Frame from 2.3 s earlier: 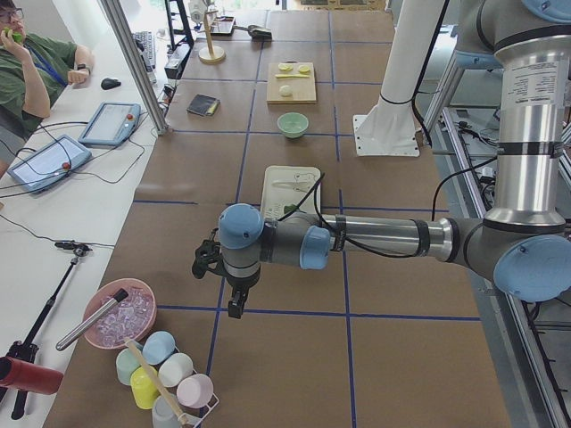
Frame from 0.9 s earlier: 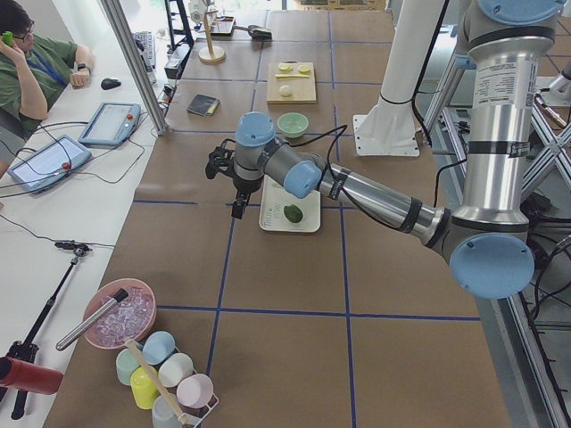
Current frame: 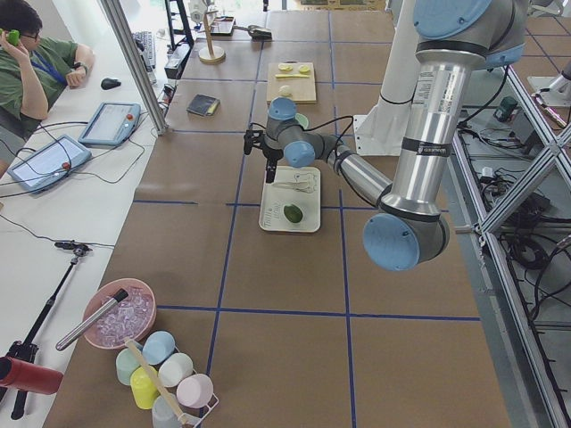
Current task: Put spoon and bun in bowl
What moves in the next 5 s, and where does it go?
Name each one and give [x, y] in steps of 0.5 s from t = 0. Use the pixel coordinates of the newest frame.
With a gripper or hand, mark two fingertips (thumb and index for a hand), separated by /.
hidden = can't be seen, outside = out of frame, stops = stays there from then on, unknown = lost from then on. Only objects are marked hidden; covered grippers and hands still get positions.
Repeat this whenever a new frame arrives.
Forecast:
white spoon: [292, 185] [292, 185] [292, 185] [292, 185] [292, 185] [292, 184] [292, 181] [289, 170] [283, 151] [277, 133] [277, 131]
left gripper (near arm): [269, 183]/[271, 180] [276, 188]/[278, 186] [281, 191]/[283, 189] [282, 191]/[285, 188] [283, 190]/[286, 187] [285, 188]/[287, 187] [286, 183]/[288, 182] [284, 172]/[285, 170] [278, 154]/[280, 152] [273, 137]/[275, 135] [272, 135]/[274, 133]
right gripper (far arm): [264, 12]/[267, 11] [265, 19]/[268, 18] [266, 24]/[268, 23] [265, 26]/[268, 25] [265, 29]/[268, 27] [265, 30]/[268, 29] [266, 32]/[268, 30] [269, 42]/[272, 40] [276, 60]/[278, 58] [283, 78]/[285, 75] [285, 87]/[287, 84]
human hand (bare wrist) on the left: [15, 41]/[4, 32] [16, 40]/[6, 32] [16, 40]/[7, 33] [14, 42]/[8, 34] [12, 45]/[8, 36] [18, 49]/[23, 43] [41, 52]/[45, 48] [54, 54]/[59, 51] [57, 54]/[63, 52] [61, 55]/[68, 54] [68, 57]/[76, 59]

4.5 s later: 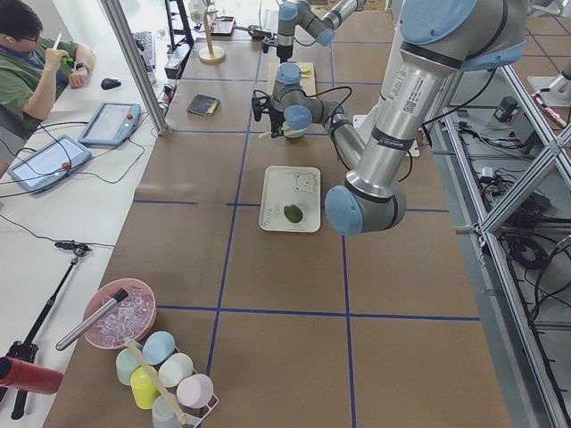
white spoon: [277, 133] [277, 131] [276, 128] [274, 125] [275, 122] [283, 121] [285, 125] [285, 127] hidden hidden hidden
left gripper (near arm): [273, 137]/[275, 136] [272, 135]/[274, 134] [271, 132]/[273, 130] [270, 128]/[273, 126] [271, 124]/[274, 123] [279, 122]/[282, 121] [284, 125]/[287, 122] [281, 127]/[284, 124] [264, 141]/[267, 138] [241, 160]/[245, 157] [219, 180]/[222, 177]
right gripper (far arm): [283, 78]/[285, 75] [285, 87]/[287, 83] [285, 90]/[287, 86] [285, 90]/[287, 86] [284, 89]/[286, 85] [281, 82]/[283, 79] [280, 85]/[282, 82] [279, 84]/[281, 82] [282, 90]/[284, 88] [288, 100]/[290, 97] [293, 110]/[296, 107]
human hand (bare wrist) on the left: [61, 54]/[68, 53] [67, 57]/[75, 59] [71, 59]/[79, 63] [74, 62]/[82, 67] [76, 64]/[85, 70] [76, 65]/[85, 72] [75, 65]/[83, 73] [74, 66]/[82, 74] [75, 64]/[84, 72] [77, 60]/[86, 68] [79, 57]/[88, 63]

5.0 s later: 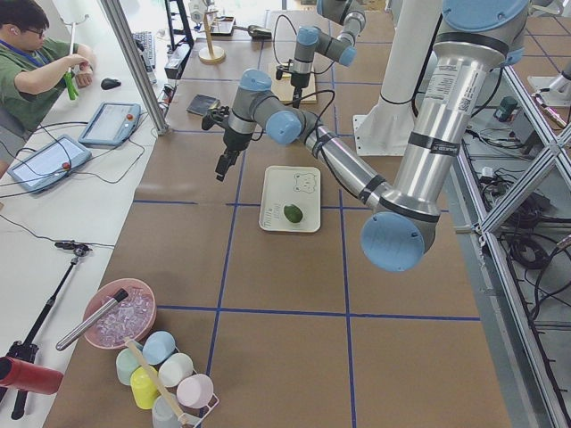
left gripper (near arm): [219, 180]/[222, 177] [199, 218]/[204, 214] [203, 261]/[207, 258] [218, 308]/[223, 305] [225, 321]/[230, 318] [230, 323]/[234, 319] [233, 324]/[237, 320] [236, 326]/[241, 322] stops
right gripper (far arm): [294, 110]/[296, 107] [292, 113]/[294, 110] [285, 97]/[288, 95] [277, 72]/[279, 70] [272, 46]/[274, 44] [269, 20]/[272, 19] outside outside outside outside outside
human hand (bare wrist) on the left: [79, 57]/[88, 63] [79, 55]/[88, 61] [65, 51]/[66, 53] [42, 45]/[32, 41] [35, 43]/[22, 38] [32, 41]/[18, 37] [35, 42]/[20, 37] stops

